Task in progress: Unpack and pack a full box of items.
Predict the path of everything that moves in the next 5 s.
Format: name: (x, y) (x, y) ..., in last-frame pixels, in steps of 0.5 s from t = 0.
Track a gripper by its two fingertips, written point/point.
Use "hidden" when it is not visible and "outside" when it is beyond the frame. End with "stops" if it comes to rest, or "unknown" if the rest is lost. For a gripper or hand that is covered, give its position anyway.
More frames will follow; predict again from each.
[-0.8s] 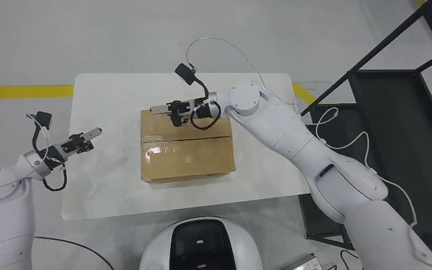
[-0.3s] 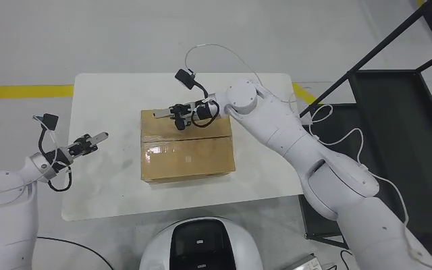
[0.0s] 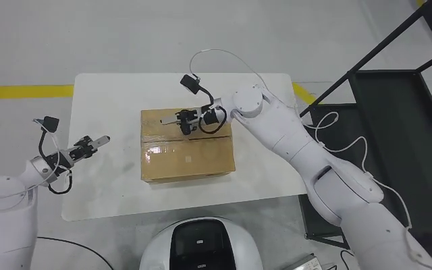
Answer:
robot's left gripper: (97, 141)/(108, 138) (97, 141)/(109, 139) (95, 140)/(105, 139) (98, 139)/(110, 139) (99, 140)/(112, 140) (100, 139)/(112, 139) (79, 134)/(87, 127) (65, 133)/(69, 124) (67, 135)/(70, 127) (75, 133)/(81, 127) (82, 130)/(90, 125)
robot's right gripper: (161, 120)/(181, 127) (178, 120)/(194, 127) (156, 131)/(176, 136) (157, 123)/(179, 132) (185, 121)/(203, 132) (204, 119)/(216, 129) (154, 126)/(173, 135) (131, 132)/(152, 140) (130, 129)/(152, 138) (151, 124)/(172, 134) (181, 119)/(197, 133)

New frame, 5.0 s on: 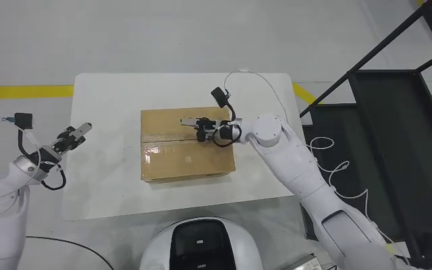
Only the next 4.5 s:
robot's left gripper: (82, 130)/(90, 125) (84, 129)/(92, 125) (79, 130)/(82, 123) (59, 133)/(59, 123) (57, 136)/(56, 125) (62, 135)/(63, 126) (70, 133)/(72, 124) (83, 131)/(86, 122) (89, 126)/(90, 114) (88, 126)/(90, 114)
robot's right gripper: (181, 119)/(197, 133) (217, 115)/(226, 132) (207, 115)/(213, 128) (147, 126)/(164, 137) (131, 129)/(150, 139) (145, 129)/(164, 139) (188, 119)/(201, 133) (233, 112)/(238, 131) (271, 99)/(263, 114) (271, 99)/(263, 114)

